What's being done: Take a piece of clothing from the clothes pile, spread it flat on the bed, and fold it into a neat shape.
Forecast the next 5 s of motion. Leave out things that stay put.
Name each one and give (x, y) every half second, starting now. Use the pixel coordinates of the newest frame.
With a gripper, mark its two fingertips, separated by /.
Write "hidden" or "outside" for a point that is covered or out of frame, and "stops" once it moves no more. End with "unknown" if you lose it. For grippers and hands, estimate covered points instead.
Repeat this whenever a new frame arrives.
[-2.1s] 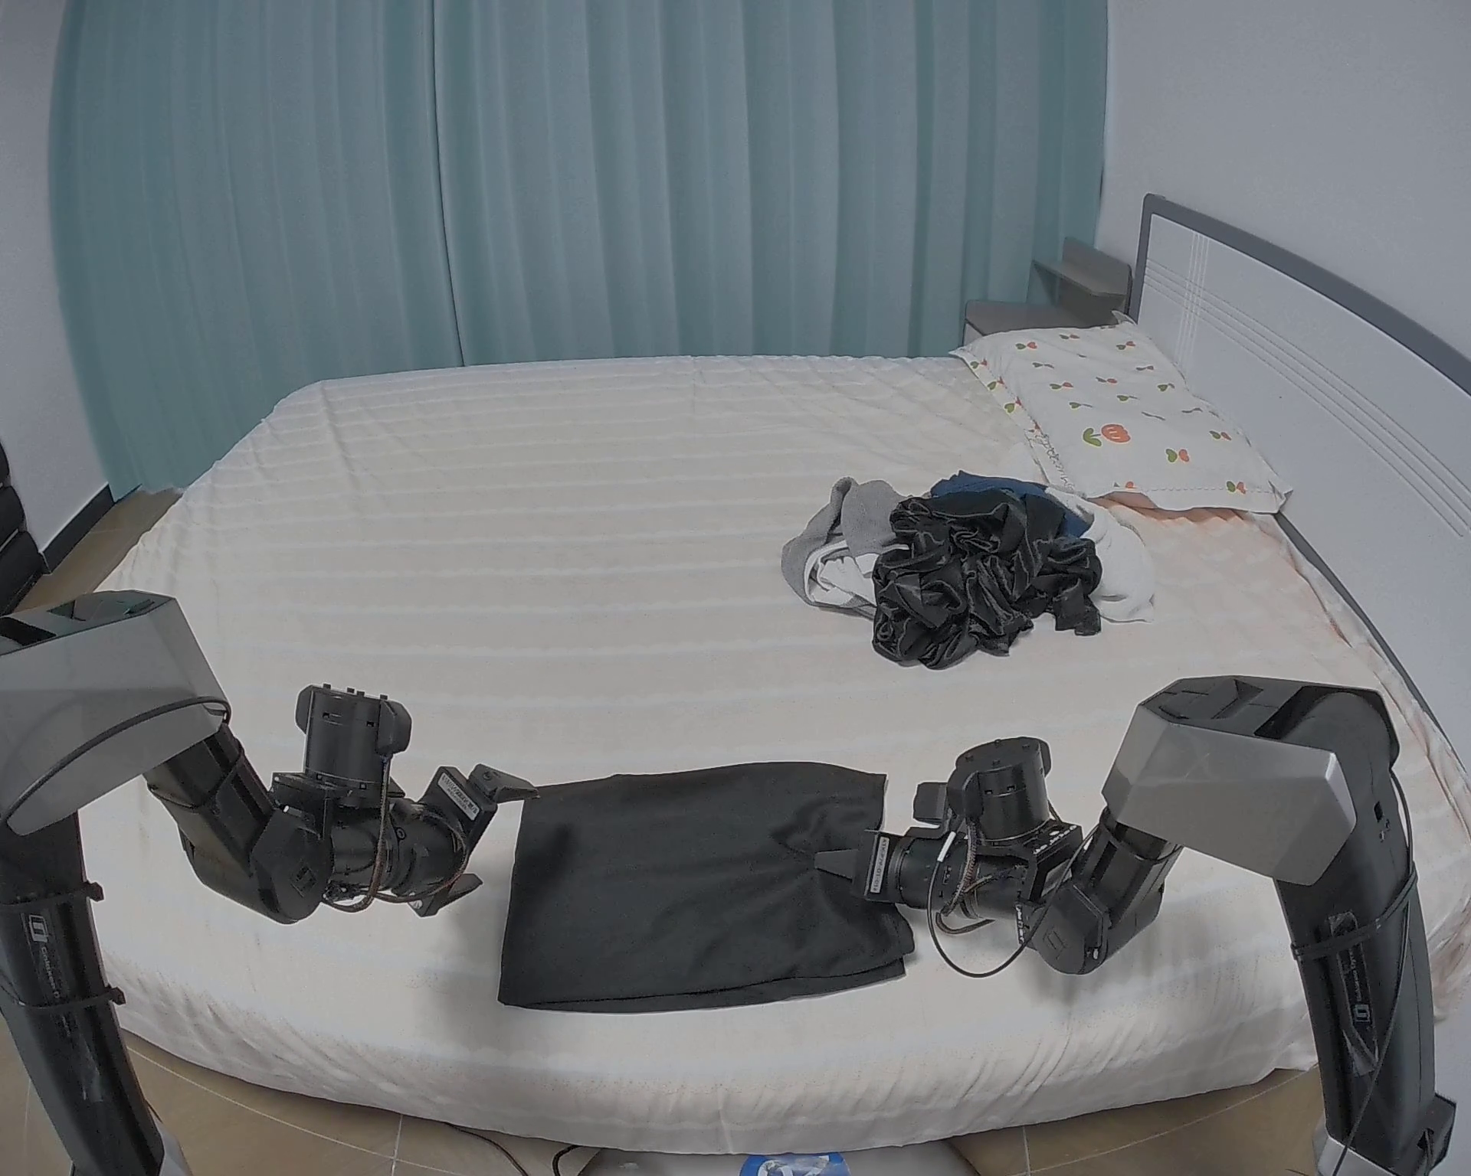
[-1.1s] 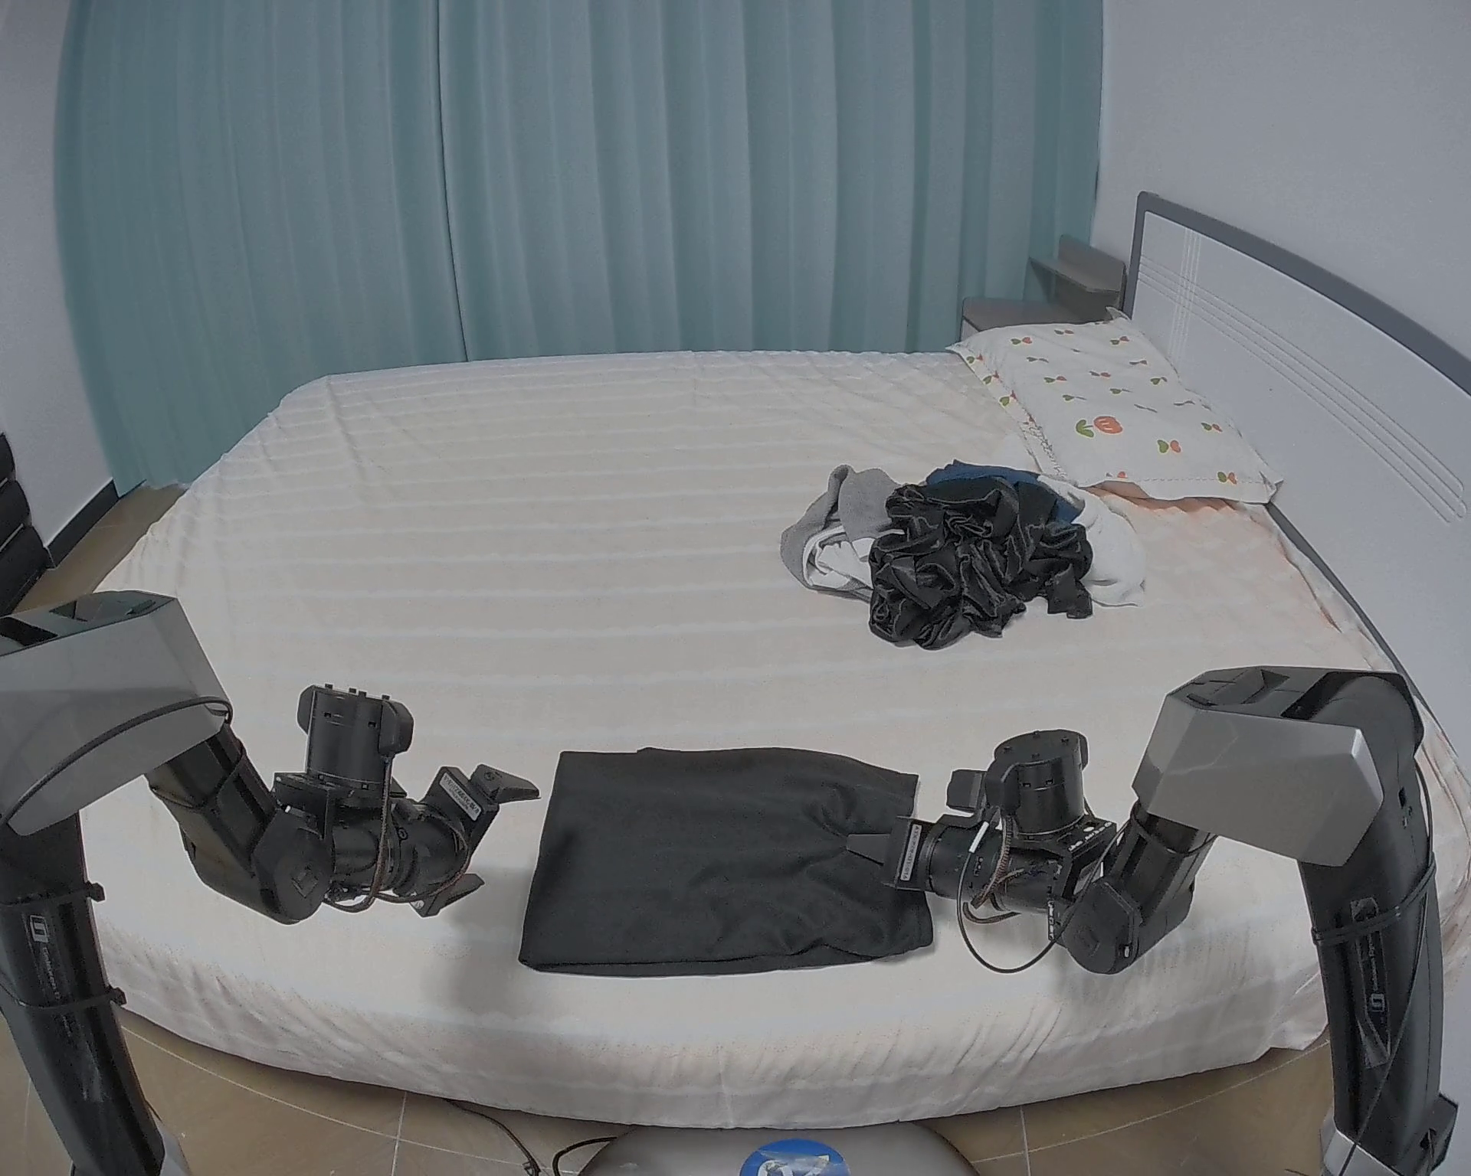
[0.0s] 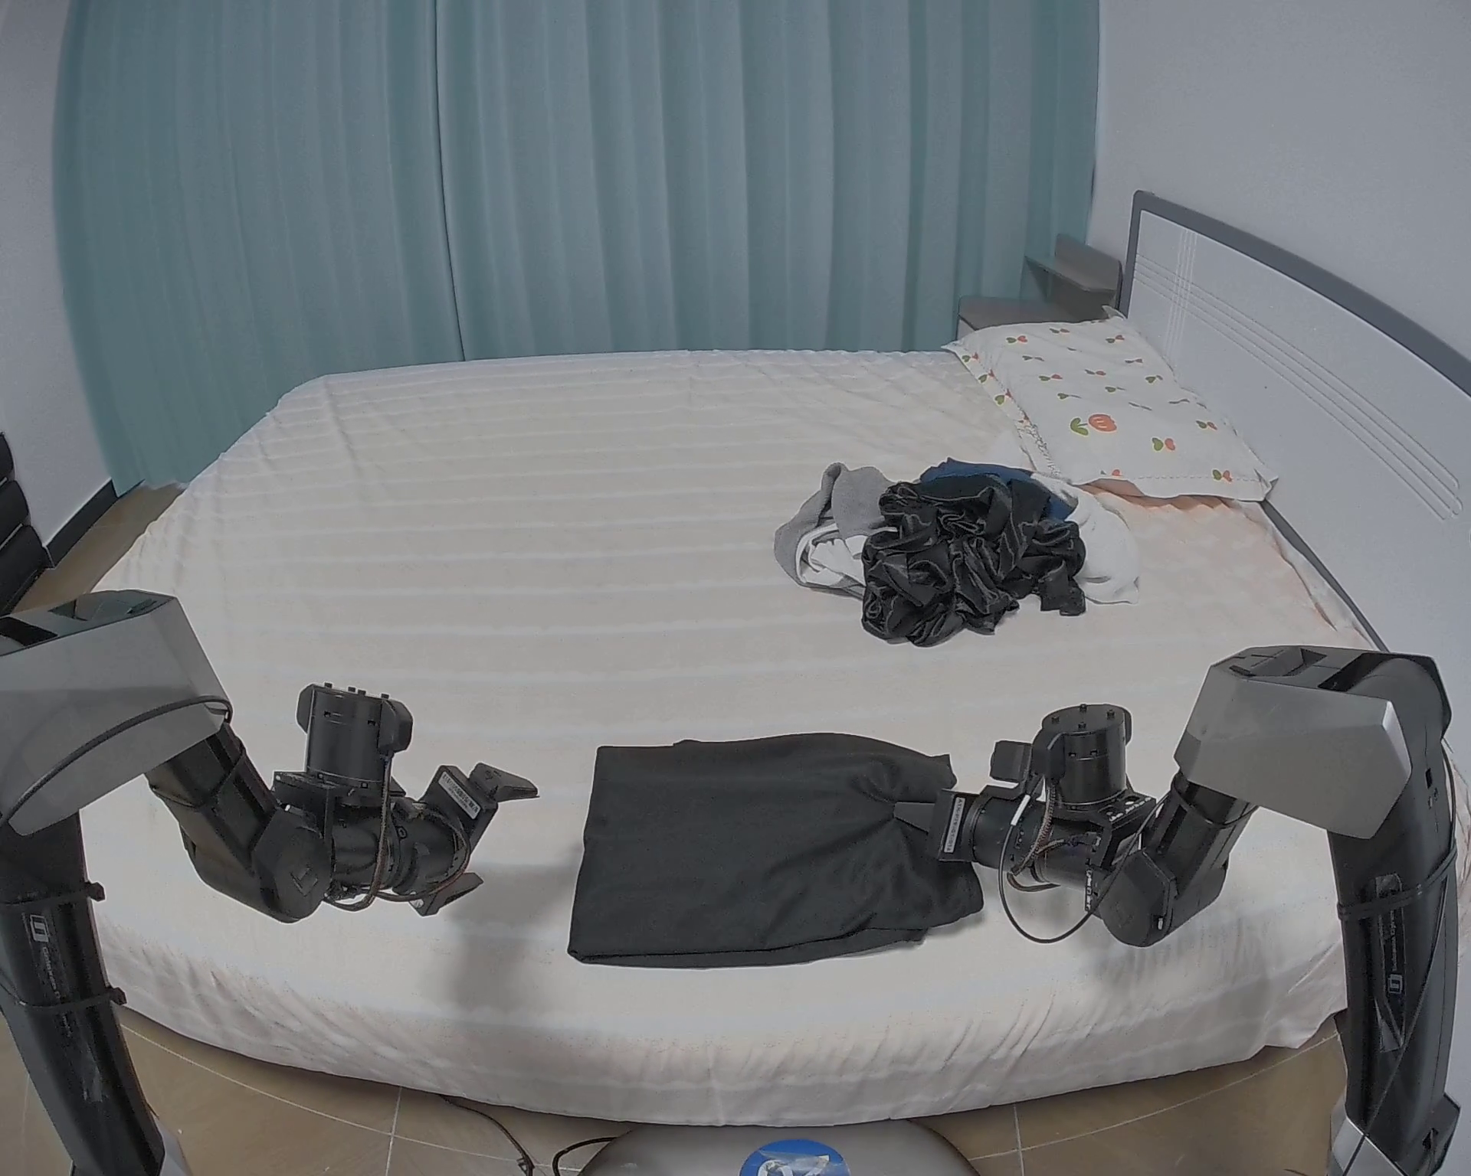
black folded garment: (772, 852) (788, 844) (784, 840) (750, 844) (729, 850) stops
robot's right gripper: (911, 795)/(917, 796) (923, 788)/(929, 789) (921, 786)/(927, 787) (871, 800)/(938, 807) (877, 757)/(944, 787) (906, 759)/(910, 761) (903, 750)/(925, 763) (912, 813)/(980, 835) (890, 879)/(955, 889) (935, 910)/(939, 911) (934, 922)/(953, 924)

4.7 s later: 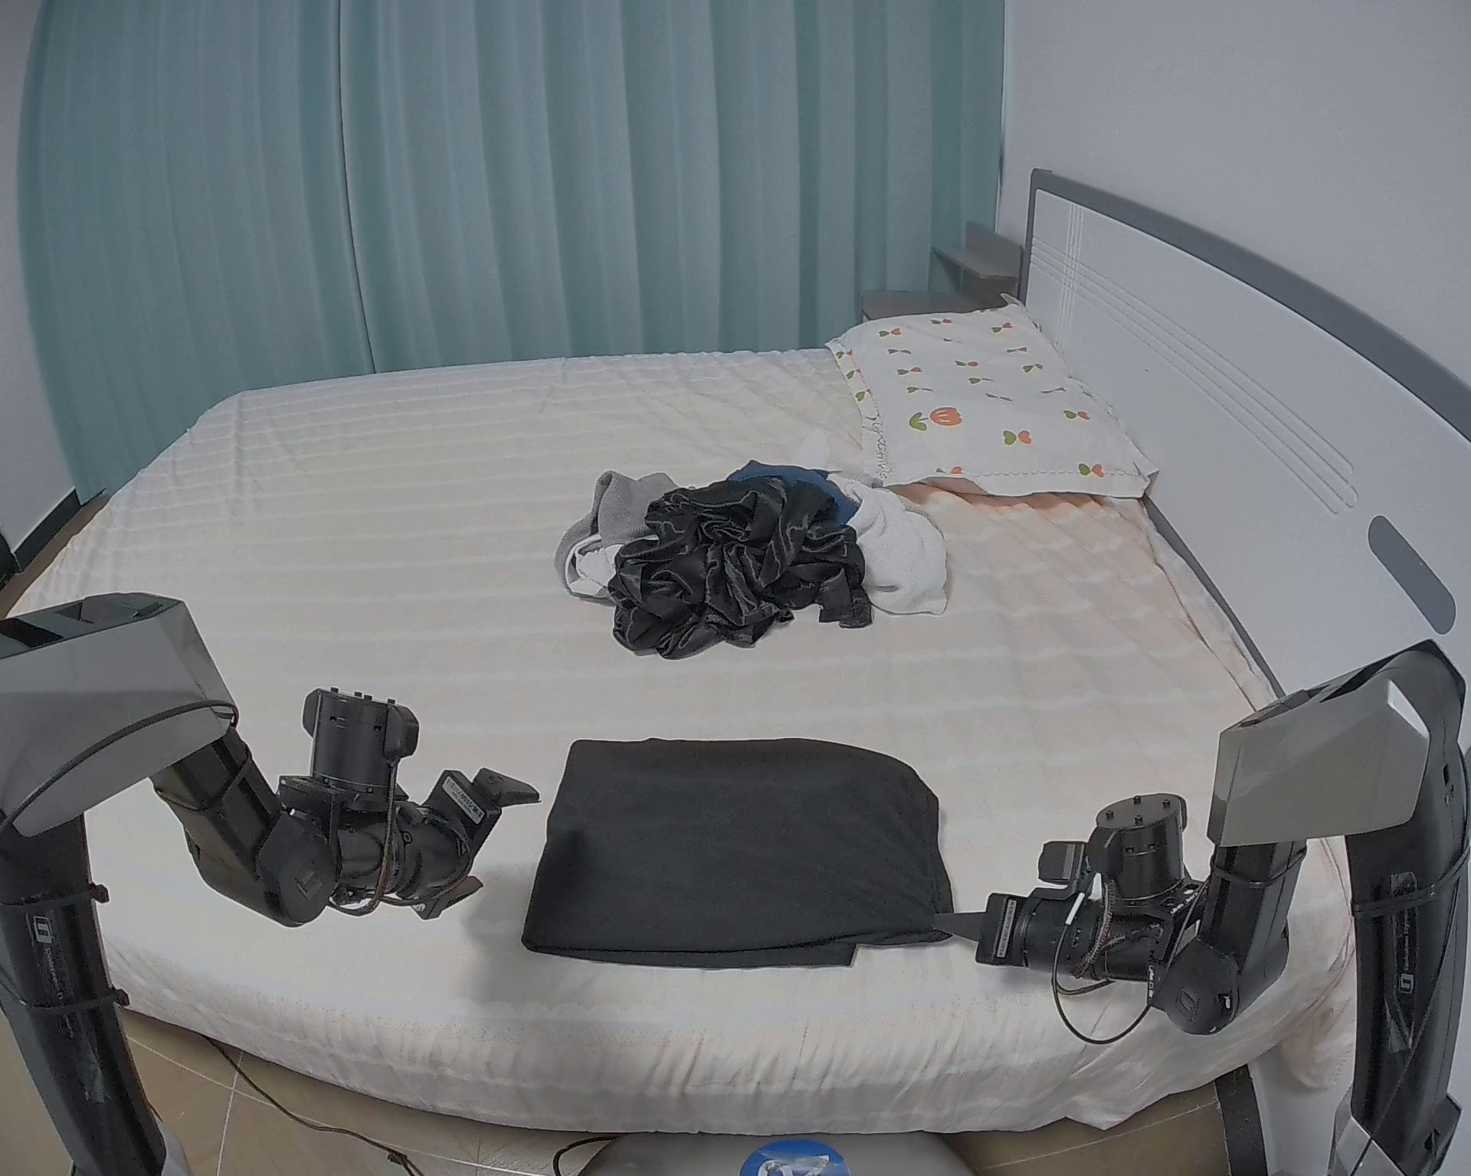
robot's left gripper: (482, 879)/(536, 795) (482, 880)/(536, 795) (482, 883)/(539, 801) (466, 867)/(523, 781) (332, 720)/(396, 624) (167, 721)/(238, 648) (9, 815)/(83, 798) outside/(11, 886) outside/(44, 930) (41, 958)/(135, 1002) (78, 982)/(183, 1044)
robot's right gripper: (940, 910)/(944, 911) (915, 913)/(979, 920) (946, 843)/(1007, 881) (1015, 798)/(1075, 841) (1170, 742)/(1238, 747) (1297, 852)/(1367, 818) (1412, 924)/outside (1404, 987)/outside (1362, 1018)/(1460, 918) (1388, 996)/outside (1380, 992)/(1460, 938)

